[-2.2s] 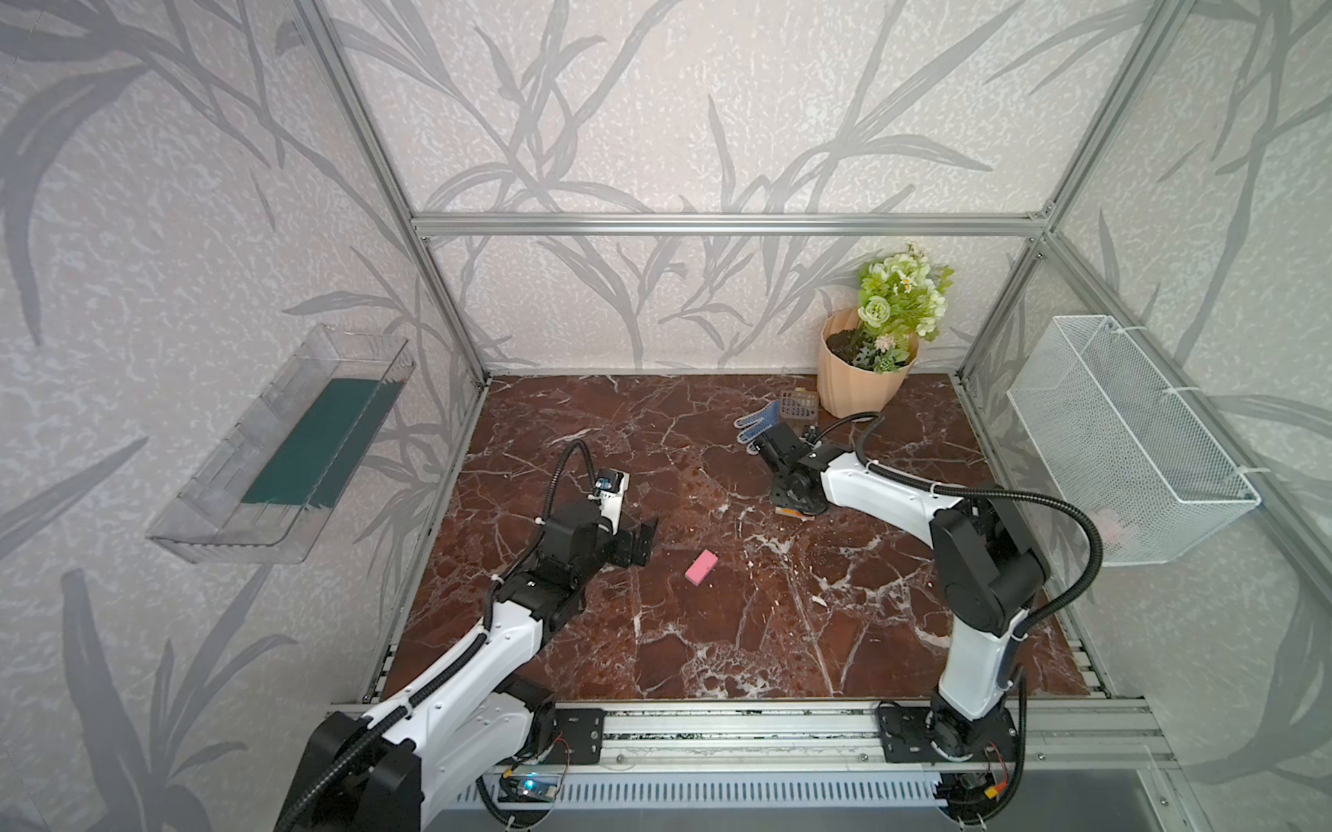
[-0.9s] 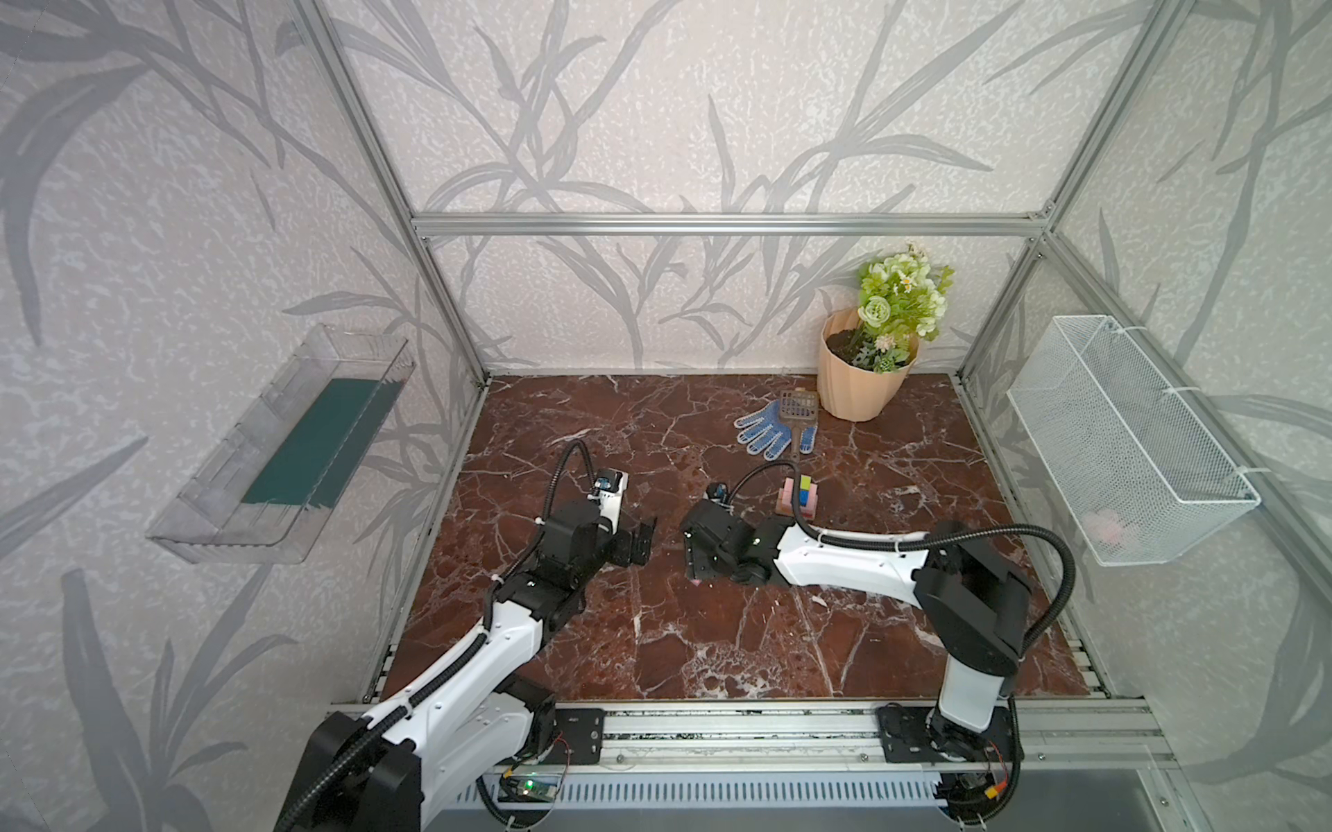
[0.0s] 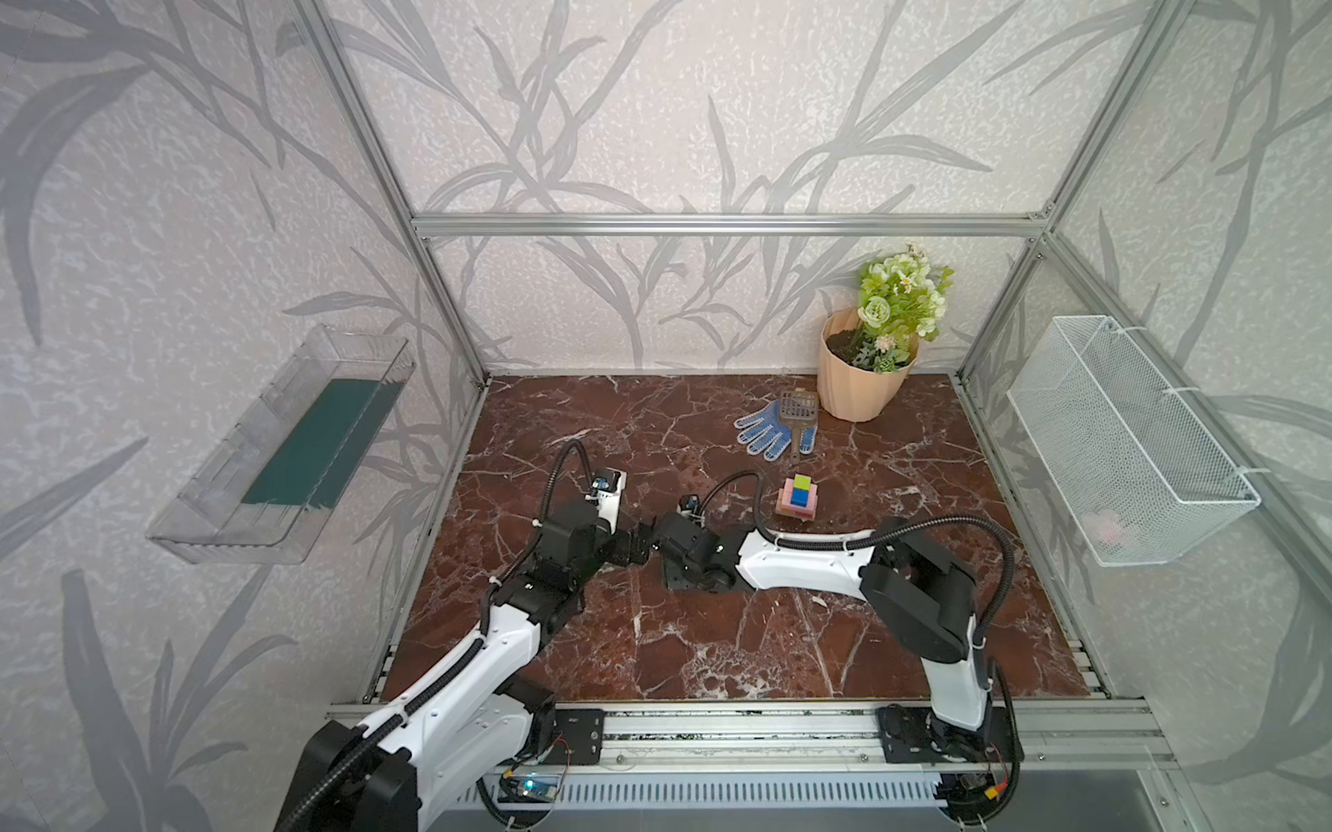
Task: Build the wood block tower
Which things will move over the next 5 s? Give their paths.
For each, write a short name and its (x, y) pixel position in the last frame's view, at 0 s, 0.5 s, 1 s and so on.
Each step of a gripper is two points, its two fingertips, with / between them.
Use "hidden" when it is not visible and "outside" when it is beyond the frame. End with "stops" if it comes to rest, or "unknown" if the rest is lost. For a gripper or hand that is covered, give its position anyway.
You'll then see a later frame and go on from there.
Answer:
right gripper: (674, 574)/(708, 580) (676, 572)/(708, 578) (681, 568)/(708, 576) (681, 568)/(706, 576) (714, 560)/(735, 568) (797, 524)/(816, 530) (815, 508)/(834, 515) (792, 485)/(813, 490) stops

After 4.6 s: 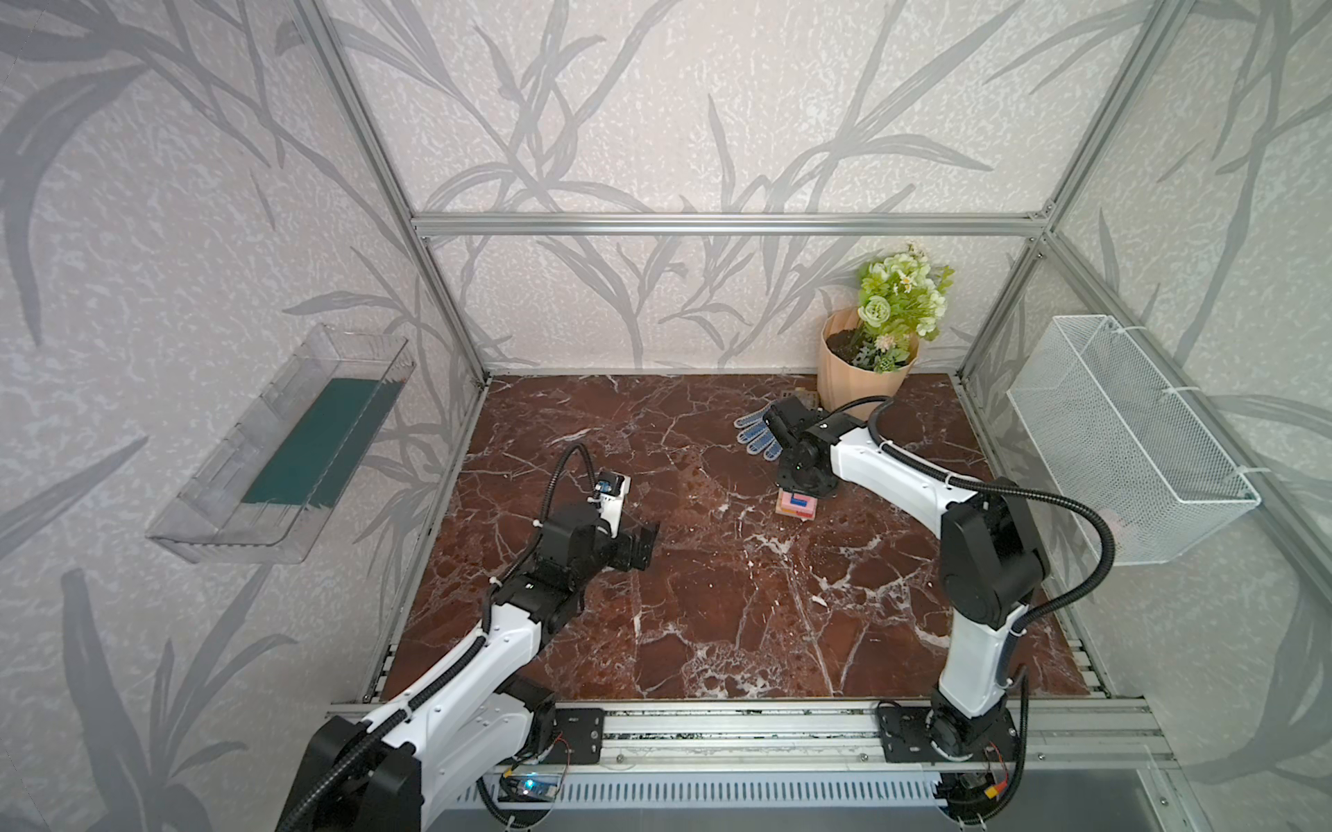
right gripper: (789, 480)/(812, 487) (789, 480)/(812, 487) (789, 485)/(812, 491) (789, 484)/(812, 490) (789, 483)/(814, 489) (788, 483)/(814, 489) (785, 484)/(816, 490) (783, 485)/(818, 491) (780, 485)/(818, 493) (783, 487)/(819, 495) (751, 502)/(778, 515)

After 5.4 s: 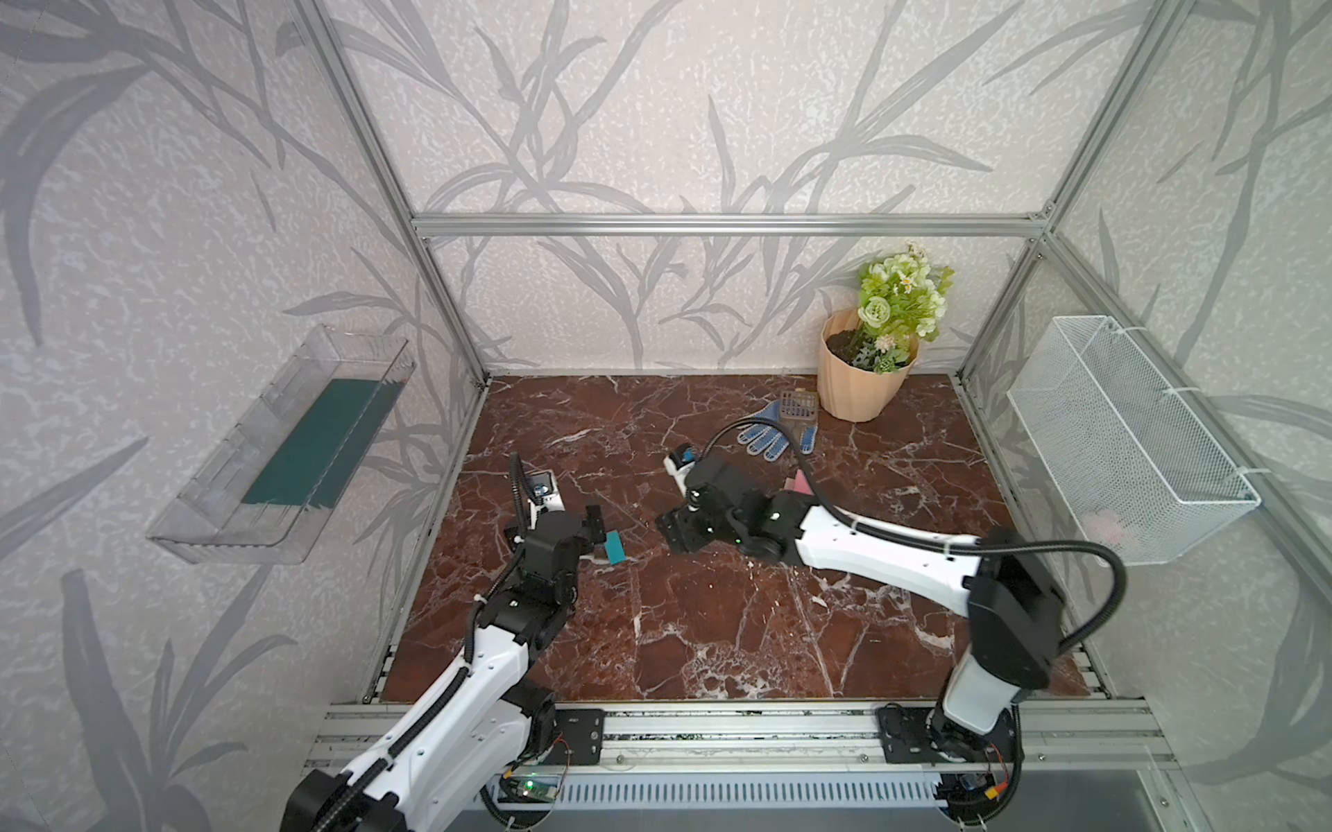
left gripper: (583, 510)/(597, 503) (537, 520)/(554, 518) (537, 518)/(554, 518) (539, 520)/(556, 518) (597, 530)/(614, 516) (631, 539)/(649, 528) stops
right gripper: (662, 528)/(679, 551) (597, 557)/(620, 584) (595, 555)/(622, 562) (610, 553)/(631, 555) (697, 520)/(718, 522) (785, 485)/(807, 491) stops

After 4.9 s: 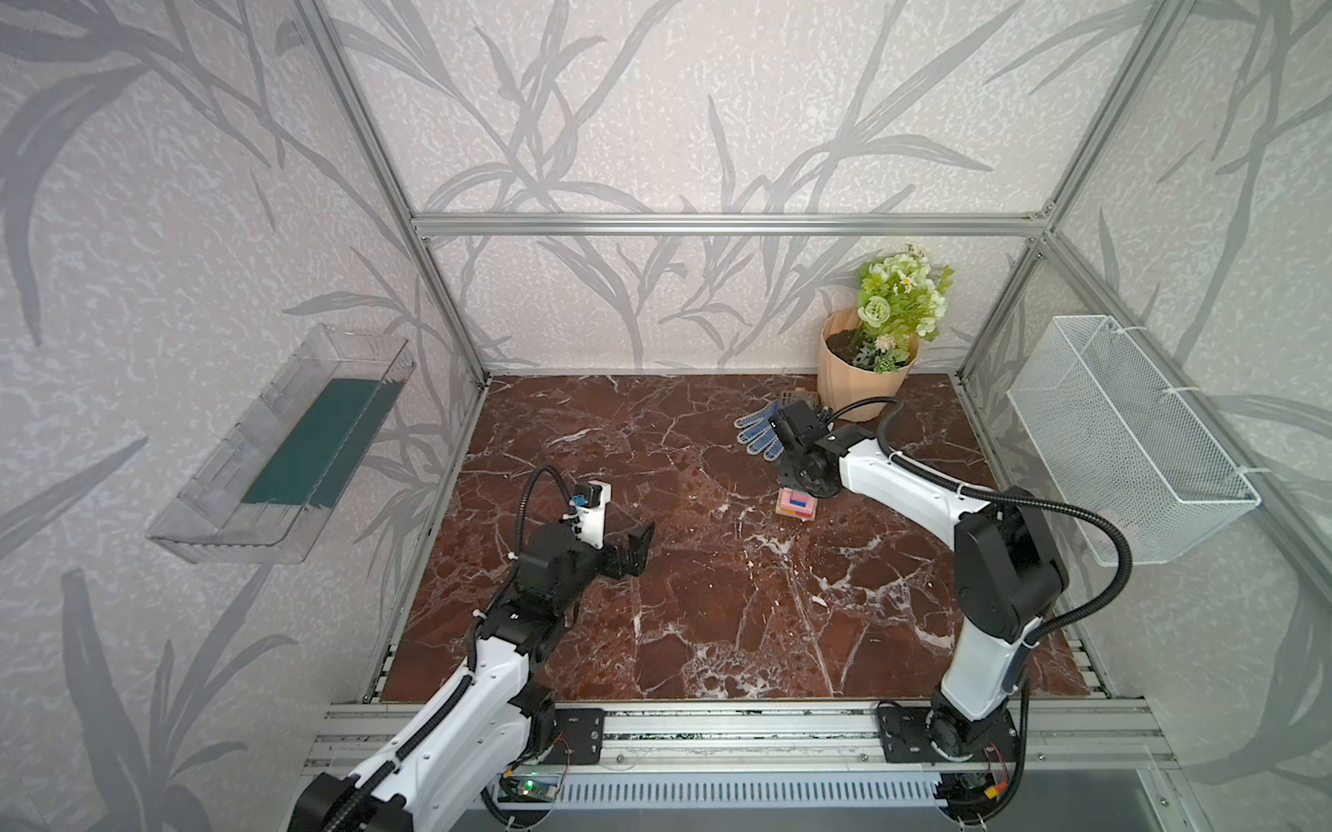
left gripper: (633, 532)/(653, 522) (633, 532)/(653, 522) (633, 532)/(653, 522) (633, 532)/(653, 522) (633, 532)/(653, 522) (633, 532)/(653, 522) (633, 532)/(653, 522) (632, 532)/(653, 522) (629, 531)/(648, 517) (577, 529)/(591, 511) (546, 523)/(563, 518)
right gripper: (791, 476)/(814, 483) (791, 476)/(814, 483) (791, 476)/(814, 483) (791, 476)/(816, 483) (789, 478)/(818, 484) (787, 480)/(820, 486) (787, 480)/(820, 487) (788, 481)/(821, 488) (806, 487)/(831, 499) (868, 502)/(879, 480) (881, 527)/(887, 501)

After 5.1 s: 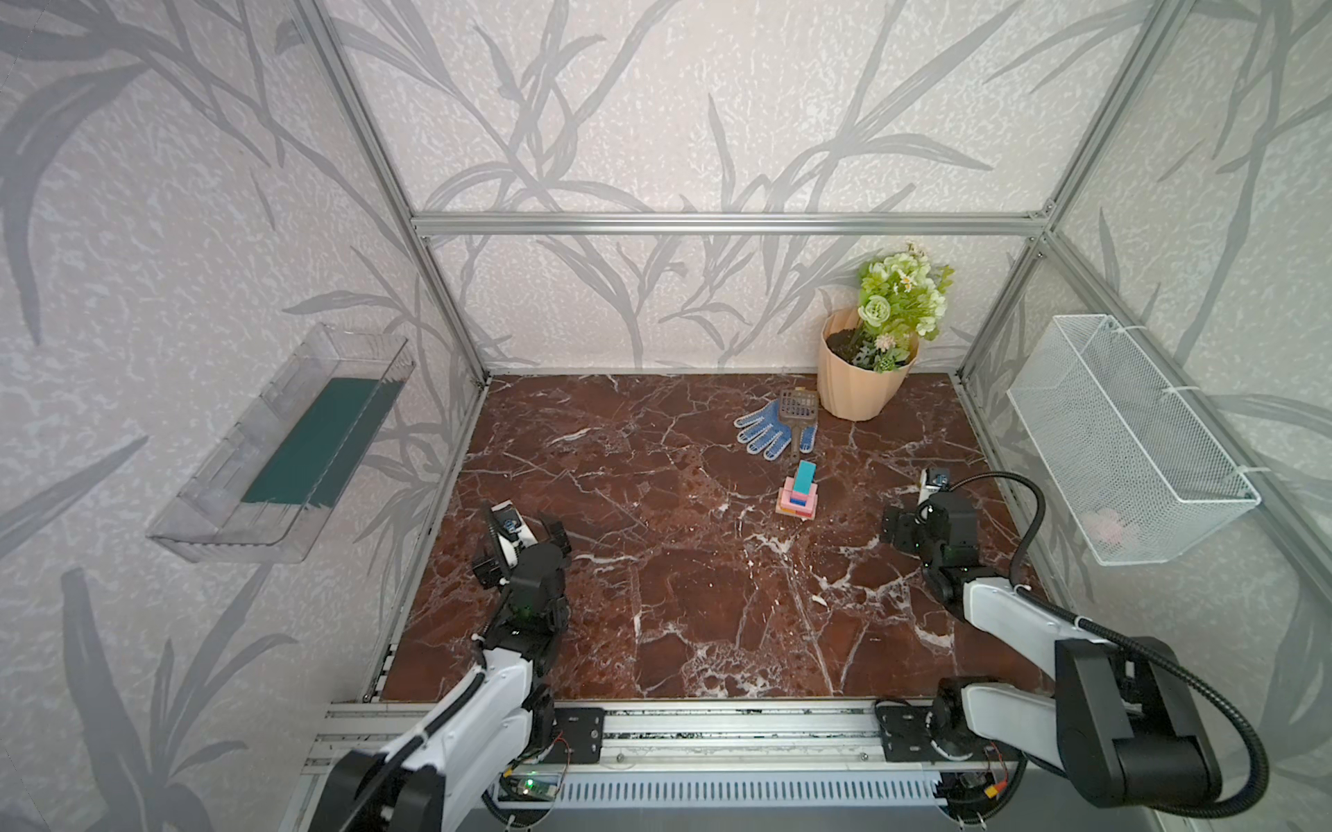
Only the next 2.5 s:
left gripper: (541, 522)/(560, 520) (556, 501)/(570, 496) (567, 492)/(579, 487) stops
right gripper: (880, 532)/(887, 508) (868, 521)/(873, 496) (860, 516)/(863, 491) stops

